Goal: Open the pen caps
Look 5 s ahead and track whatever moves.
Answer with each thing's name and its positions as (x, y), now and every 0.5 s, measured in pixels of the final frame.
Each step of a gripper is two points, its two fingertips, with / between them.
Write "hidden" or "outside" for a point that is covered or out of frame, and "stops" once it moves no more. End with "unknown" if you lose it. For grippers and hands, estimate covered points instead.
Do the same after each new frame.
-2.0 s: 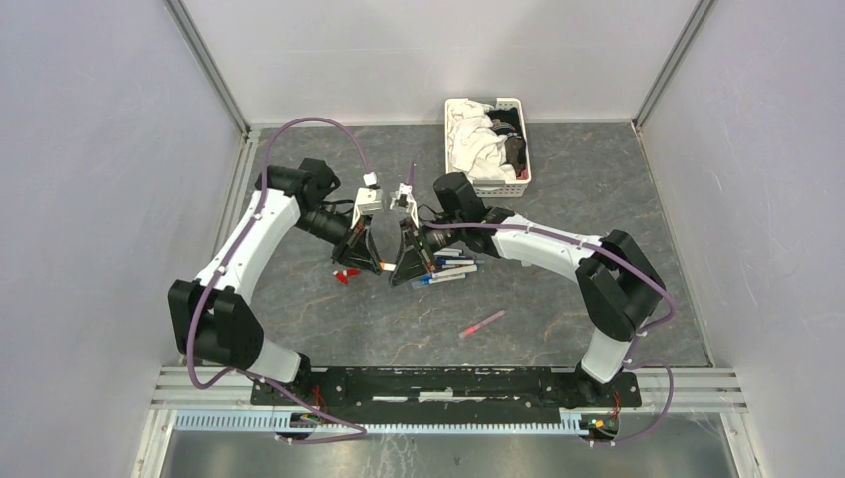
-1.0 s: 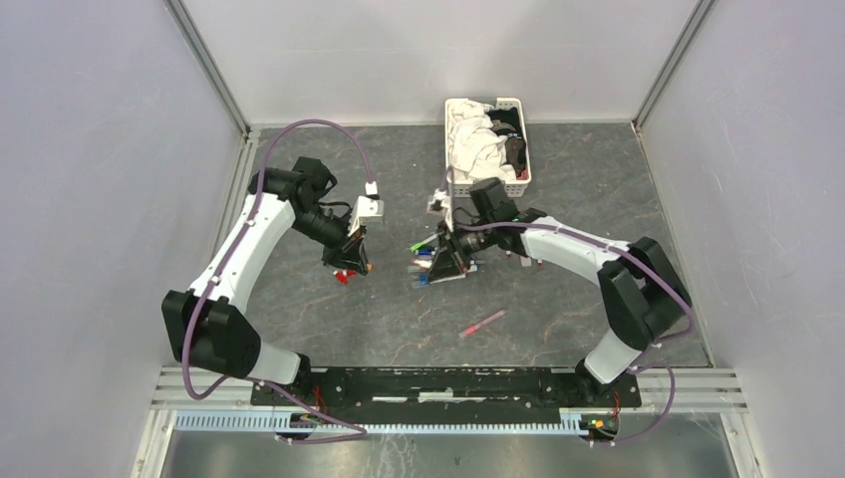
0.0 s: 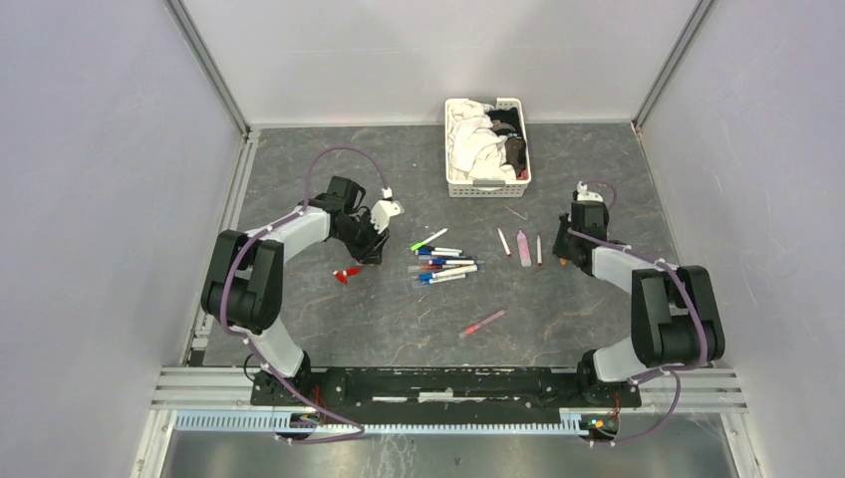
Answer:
green-tipped white marker: (432, 238) (432, 238) (432, 238) (432, 238) (432, 238) (432, 238) (429, 235) (427, 235) (424, 235) (411, 238) (405, 253)
green cap: (416, 246) (416, 246) (416, 246) (416, 246) (416, 246) (416, 246) (412, 242) (410, 234) (406, 231) (394, 231) (388, 247)
robot's left gripper: (377, 254)/(381, 261) (376, 239)/(390, 262) (350, 183)/(372, 206) (316, 169)/(344, 184) (335, 212)/(356, 223) (337, 216)/(357, 228) (339, 218)/(357, 230) (338, 219)/(357, 231) (342, 222)/(358, 237) (353, 234)/(363, 253) (379, 245)/(382, 261)
robot's right gripper: (557, 246)/(560, 246) (554, 238)/(563, 239) (550, 239)/(557, 240) (481, 210)/(493, 205) (431, 225)/(437, 213) (431, 239)/(433, 227) (428, 236)/(429, 227) (427, 236)/(428, 232) (427, 233)/(427, 233) (412, 232)/(412, 232) (407, 254)/(407, 254)

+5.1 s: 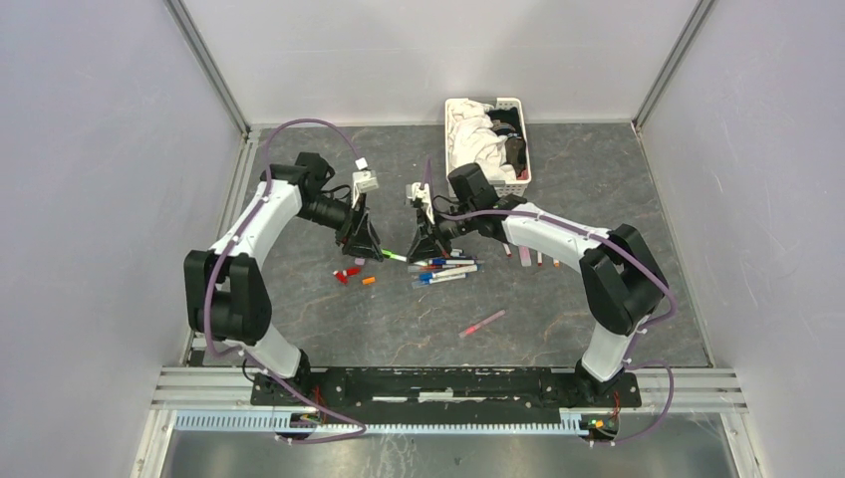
green-tipped white marker: (404, 259) (406, 259) (404, 263) (403, 264) (404, 266) (404, 267) (404, 268) (412, 267) (446, 260) (515, 243) (536, 240)
robot's left gripper: (381, 243)/(384, 258) (387, 256)/(388, 260) (386, 264)/(386, 264) (384, 261)/(384, 261) (387, 249)/(387, 260) (389, 260)/(389, 260) (388, 262)/(388, 262) (383, 256)/(383, 256) (369, 248)/(369, 249) (376, 245)/(376, 245) (376, 243)/(382, 252)
robot's right gripper: (408, 258)/(408, 258) (407, 258)/(407, 258) (397, 262)/(396, 253) (393, 263)/(393, 263) (391, 263)/(391, 263) (392, 264)/(392, 263) (391, 270)/(390, 268) (398, 270)/(398, 270) (433, 262)/(433, 262) (511, 230)/(511, 230) (534, 227)/(534, 227)

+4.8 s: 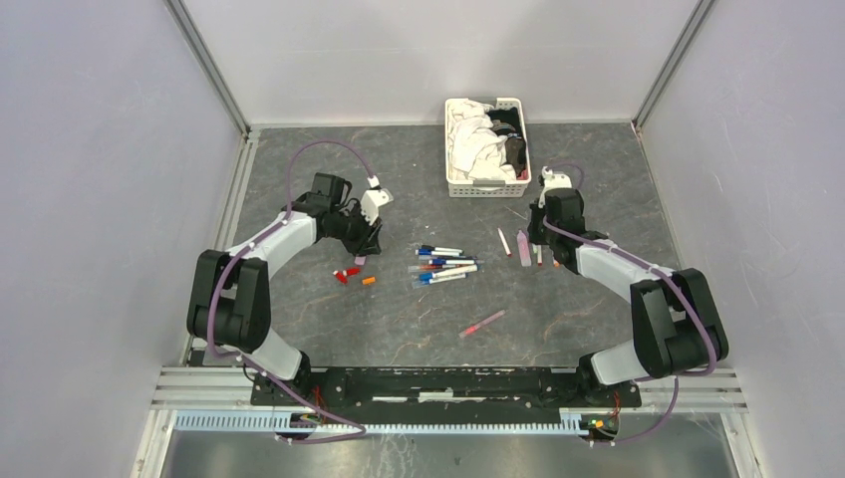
black-tipped white marker: (445, 251) (445, 251) (445, 251) (445, 251) (445, 251) (446, 248) (443, 240) (427, 237) (412, 253) (407, 262) (406, 265)
black cap: (426, 247) (426, 247) (426, 247) (426, 247) (426, 246) (427, 242) (425, 230) (408, 227) (392, 245) (386, 254) (385, 258)
robot's left gripper: (377, 245)/(380, 250) (370, 230)/(385, 252) (331, 172)/(359, 198) (346, 205)/(368, 226) (347, 211)/(369, 232) (348, 213)/(370, 234) (351, 218)/(371, 239) (368, 228)/(382, 250) (387, 244)/(393, 262) (390, 256)/(390, 258) (388, 259)/(389, 261)
robot's right gripper: (533, 227)/(533, 227) (534, 231)/(534, 231) (523, 224)/(539, 223) (436, 224)/(445, 213) (441, 248)/(446, 241) (443, 247)/(445, 244) (444, 234)/(444, 234) (420, 242)/(420, 242) (403, 254)/(403, 254) (400, 260)/(400, 260) (388, 268)/(388, 260)

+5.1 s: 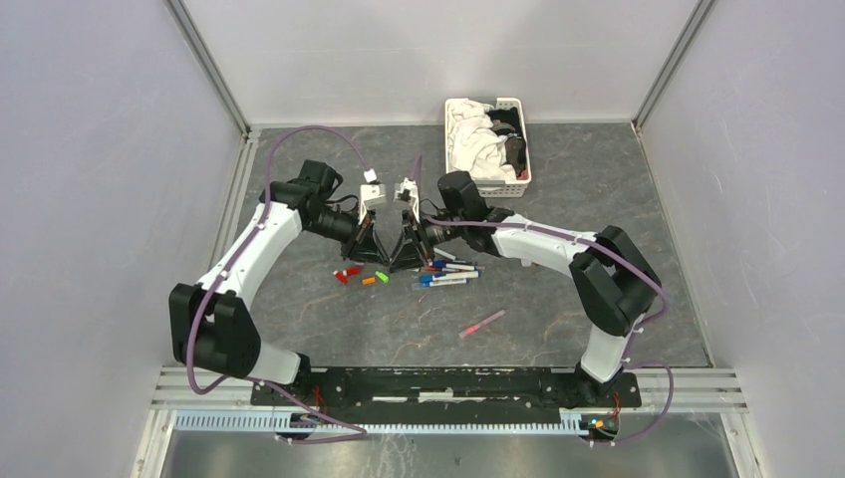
black-tipped white marker: (405, 265) (408, 267) (447, 272) (505, 242) (515, 240) (512, 240) hidden hidden hidden hidden hidden
black cap: (384, 259) (385, 260) hidden hidden (341, 259) stops
robot's left gripper: (388, 260)/(388, 261) (389, 259)/(389, 260) (360, 242)/(360, 243) (348, 257)/(351, 261) (340, 236)/(358, 257) (324, 194)/(347, 215) (320, 187)/(346, 205) (326, 197)/(350, 214) stops
robot's right gripper: (388, 271)/(388, 266) (393, 267)/(393, 267) (431, 275)/(431, 275) (493, 234)/(493, 234) (516, 231)/(516, 231) (510, 234)/(518, 232) (475, 223)/(486, 218) (431, 243)/(437, 237) (434, 249)/(442, 240) (428, 257)/(437, 244) (427, 252)/(433, 243)

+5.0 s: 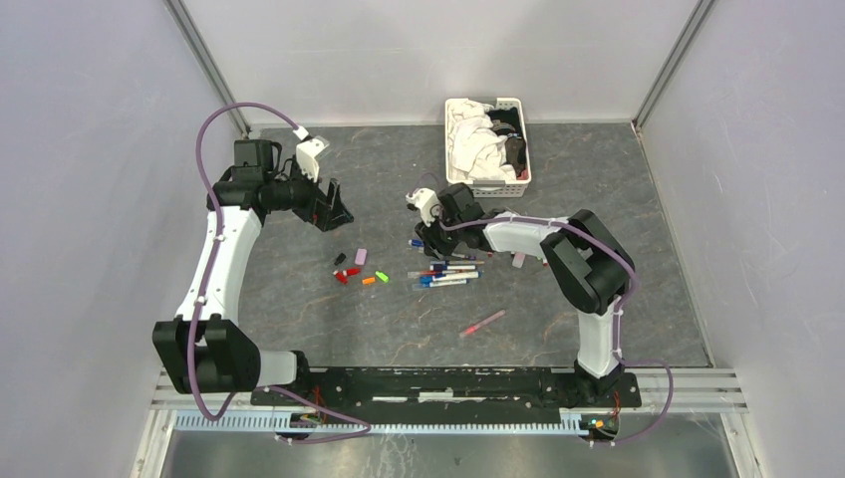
blue-tipped white marker: (436, 247) (436, 247) (436, 247) (440, 246) (439, 244) (421, 251) (405, 269) (404, 271) (406, 275) (430, 273) (478, 232)
blue cap: (416, 243) (416, 243) (417, 242) (420, 240) (420, 235) (402, 242) (385, 262) (383, 267) (378, 268) (354, 255) hidden
robot's left gripper: (329, 200)/(352, 217) (333, 202)/(354, 219) (333, 203)/(355, 220) (334, 204)/(355, 221) (346, 227)/(362, 246) (368, 240)/(378, 265) (380, 251)/(384, 270) (383, 273)/(383, 274) (382, 274)/(382, 275) (353, 253)/(353, 254) (363, 271)/(363, 272)
robot's right gripper: (426, 252)/(433, 243) (423, 241)/(428, 235) (428, 243)/(433, 238) (434, 244)/(437, 239) (438, 243)/(438, 243) (410, 243)/(410, 243) (399, 267)/(399, 267) (393, 271)/(393, 268) (389, 277)/(389, 277) (415, 284)/(415, 284) (465, 230)/(465, 230)

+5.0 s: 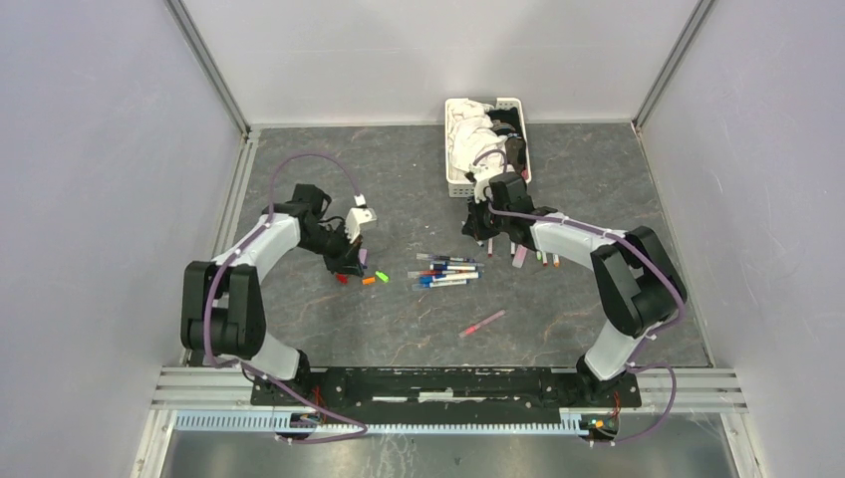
blue-tipped white marker: (478, 232) (488, 238) (493, 246) (494, 249) (491, 250) stops
dark pen with clear cap: (446, 257) (446, 257) (446, 257) (446, 257) (446, 258) (447, 260) (448, 260) (448, 258) (442, 252) (419, 247) (407, 273)
robot's left gripper: (362, 271)/(363, 272) (359, 257)/(371, 279) (345, 212)/(363, 238) (333, 202)/(357, 225) (335, 206)/(358, 228) (339, 209)/(361, 231) (341, 212)/(362, 234) (342, 215)/(363, 237) (345, 218)/(364, 240) (360, 238)/(370, 264) (382, 260)/(384, 278)
robot's right gripper: (465, 230)/(465, 230) (481, 230)/(481, 230) (495, 238)/(498, 237) (493, 234)/(503, 232) (442, 253)/(449, 246) (446, 263)/(451, 257) (448, 256)/(451, 253) (449, 259)/(452, 256) (452, 253)/(452, 253) (423, 250)/(423, 250) (406, 271)/(406, 271)

